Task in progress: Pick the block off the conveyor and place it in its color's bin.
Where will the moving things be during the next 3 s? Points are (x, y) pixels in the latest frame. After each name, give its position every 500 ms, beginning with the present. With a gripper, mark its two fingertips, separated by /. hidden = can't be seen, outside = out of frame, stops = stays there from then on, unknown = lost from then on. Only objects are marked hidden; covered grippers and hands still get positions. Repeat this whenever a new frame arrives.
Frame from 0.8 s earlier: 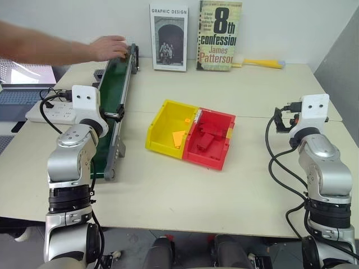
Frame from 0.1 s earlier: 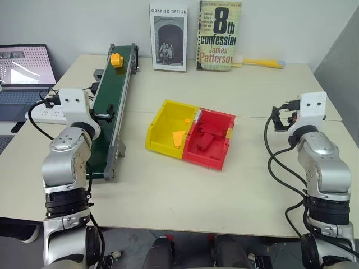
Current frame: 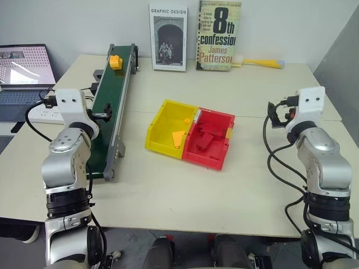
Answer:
yellow toy block: (116, 62) (113, 73) (110, 86) (105, 100) (101, 111) (124, 112) (169, 115)
left gripper: (81, 104)/(109, 104) (85, 101)/(112, 101) (88, 102)/(114, 102) (89, 104)/(113, 104) (91, 108)/(109, 108) (120, 108)/(132, 109) (169, 109)/(181, 115)
right gripper: (270, 103)/(303, 101) (219, 112)/(235, 94) (208, 117)/(220, 94) (209, 117)/(221, 95) (210, 117)/(222, 95) (212, 124)/(224, 99) (213, 138)/(224, 109)

